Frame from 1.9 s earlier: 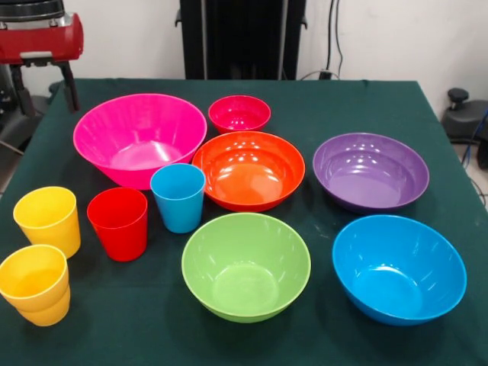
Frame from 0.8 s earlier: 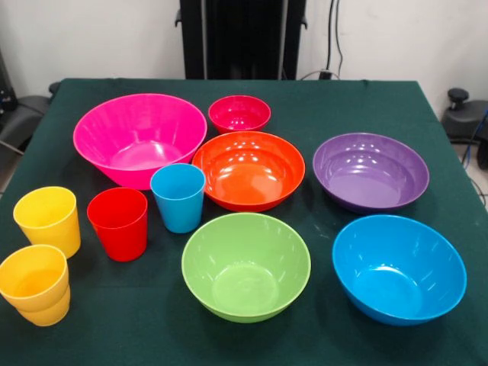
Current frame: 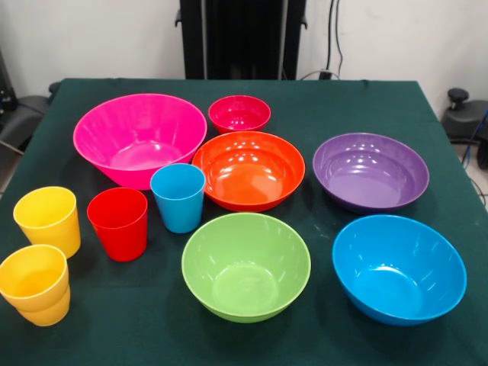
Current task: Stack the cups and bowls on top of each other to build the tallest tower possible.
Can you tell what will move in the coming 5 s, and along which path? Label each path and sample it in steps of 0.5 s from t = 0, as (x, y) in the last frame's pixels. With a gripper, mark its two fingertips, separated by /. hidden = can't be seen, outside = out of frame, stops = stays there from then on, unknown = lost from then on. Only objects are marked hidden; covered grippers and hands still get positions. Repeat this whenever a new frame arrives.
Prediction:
gripper: outside outside outside outside outside outside outside outside outside (19, 318)/outside (20, 302)/outside

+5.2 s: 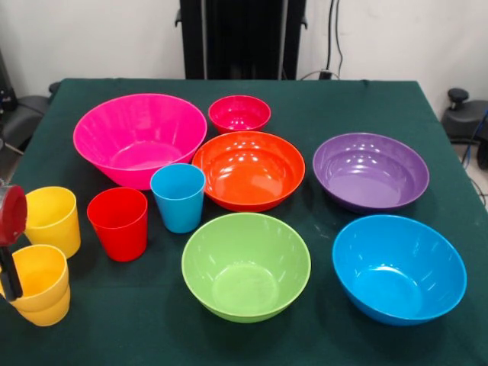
gripper: (9, 299)/outside (3, 297)/outside (1, 296)/outside (4, 296)/outside (16, 293)/outside (41, 282)/(1, 289) (48, 283)/(9, 290) (61, 288)/(23, 294) (59, 296)/(21, 303) stops

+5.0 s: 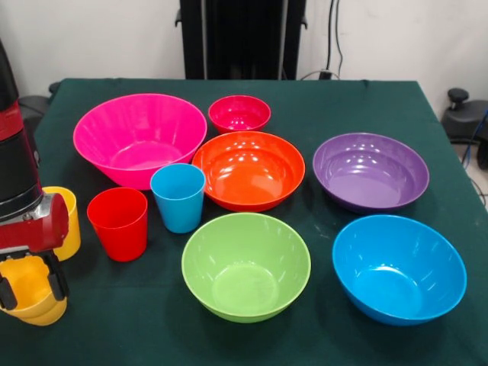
yellow ridged cup: (31, 290) (30, 287) (30, 286) (30, 286) (30, 286) (30, 286) (30, 286) (30, 286) (36, 286) (40, 286) (26, 286)
gripper: (60, 299)/(22, 306) (64, 294)/(26, 301) (61, 281)/(23, 288) (62, 272)/(24, 279) (65, 269)/(25, 277) (70, 271)/(31, 279) (83, 274)/(46, 282) (96, 277)/(61, 285) (102, 283)/(68, 291) (110, 284)/(77, 292) (56, 288)/(56, 288)

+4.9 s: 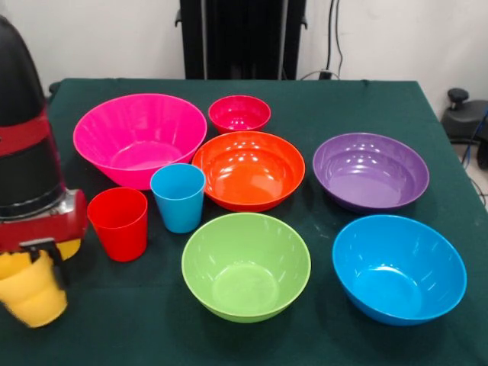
yellow ridged cup: (28, 287) (17, 281) (43, 267) (30, 239) (5, 226) (0, 218) (1, 208) (15, 200) (20, 193) (25, 187) (35, 165)
gripper: (62, 288)/(62, 288) (46, 283)/(46, 283) (78, 268)/(78, 268) (67, 240)/(67, 240) (39, 228)/(39, 228) (28, 219)/(28, 219) (37, 210)/(37, 210) (53, 201)/(53, 201) (59, 195)/(59, 195) (61, 189)/(61, 189) (72, 167)/(72, 167)

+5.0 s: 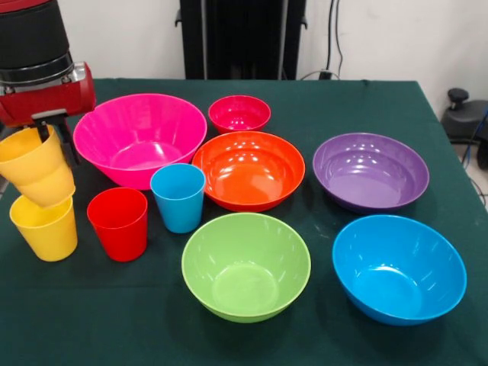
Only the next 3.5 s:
yellow ridged cup: (35, 165) (37, 156) (37, 156) (37, 156) (34, 156) (30, 155) stops
gripper: (72, 167)/(72, 167) (73, 158)/(73, 158) (73, 158)/(73, 158) (73, 159)/(73, 159) (70, 159)/(70, 159) (67, 158)/(67, 158) stops

